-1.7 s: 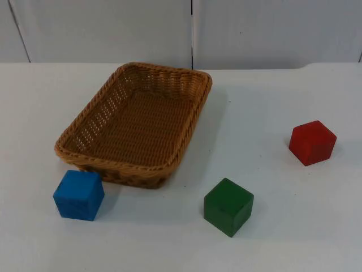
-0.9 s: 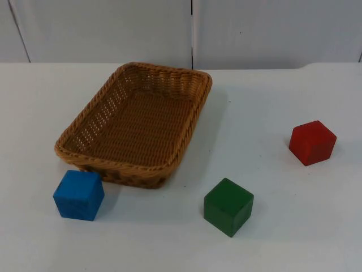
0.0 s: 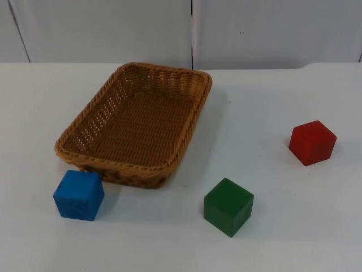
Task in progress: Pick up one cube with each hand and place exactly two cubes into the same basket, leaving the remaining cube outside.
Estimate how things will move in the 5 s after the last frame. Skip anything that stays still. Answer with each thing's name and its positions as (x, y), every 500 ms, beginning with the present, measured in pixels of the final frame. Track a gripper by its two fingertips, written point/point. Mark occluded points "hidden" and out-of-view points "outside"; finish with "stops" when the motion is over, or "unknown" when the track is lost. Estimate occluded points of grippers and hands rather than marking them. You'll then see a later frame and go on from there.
robot's left gripper: outside outside outside outside outside outside outside outside outside (68, 27)/(130, 34) (159, 93)/(217, 126)
robot's right gripper: outside outside outside outside outside outside outside outside outside (344, 57)/outside (325, 66)/outside

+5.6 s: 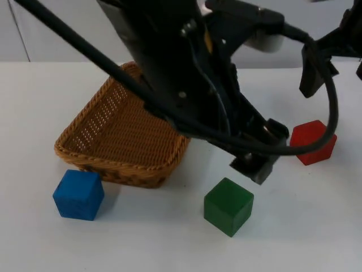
green cube: (228, 207) (228, 207) (228, 207) (228, 207) (228, 207) (233, 191) (239, 172) (236, 156) (230, 142) (225, 128) (186, 115)
red cube: (312, 143) (312, 143) (312, 143) (312, 143) (312, 143) (316, 129) (321, 111) (325, 92) (330, 73) (335, 53) (290, 42)
robot's left gripper: (202, 137)/(259, 171) (212, 161)/(266, 193) (219, 178)/(269, 209) (220, 188)/(268, 219) (218, 198)/(264, 230) (219, 201)/(260, 231) (232, 177)/(259, 194) (229, 118)/(261, 135) (225, 117)/(257, 133) (222, 115)/(254, 132) (163, 97)/(191, 111)
robot's right gripper: (310, 92)/(354, 81) (300, 113)/(342, 103) (292, 127)/(333, 118) (289, 125)/(330, 117) (288, 144)/(328, 135) (296, 148)/(321, 142) (304, 121)/(327, 116) (325, 66)/(350, 61) (328, 55)/(354, 51) (323, 54)/(349, 50) (303, 36)/(327, 35)

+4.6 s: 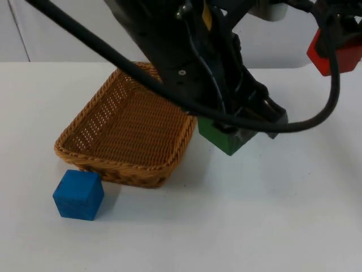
green cube: (224, 125) (176, 112) (128, 100) (132, 122) (126, 139) stops
red cube: (335, 49) (279, 40) (222, 30) (169, 65) (169, 90) (163, 98) (160, 102) stops
robot's left gripper: (220, 113)/(251, 131) (153, 94)/(180, 107) (117, 96)/(143, 106) (125, 114)/(149, 126) (118, 132)/(140, 143) (118, 135)/(140, 146) (106, 120)/(144, 139) (80, 52)/(127, 73) (45, 21)/(98, 44) (17, 15)/(75, 40) outside/(56, 22)
robot's right gripper: (322, 52)/(348, 49) (300, 32)/(325, 31) (210, 34)/(232, 31) (158, 65)/(177, 60) (159, 92)/(177, 87) (156, 97)/(180, 90) (154, 59)/(181, 54) outside outside outside outside

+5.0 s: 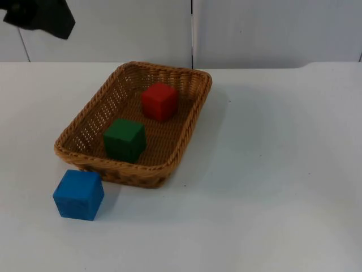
robot's left gripper: outside/(56, 22) outside outside outside outside outside outside outside outside outside outside

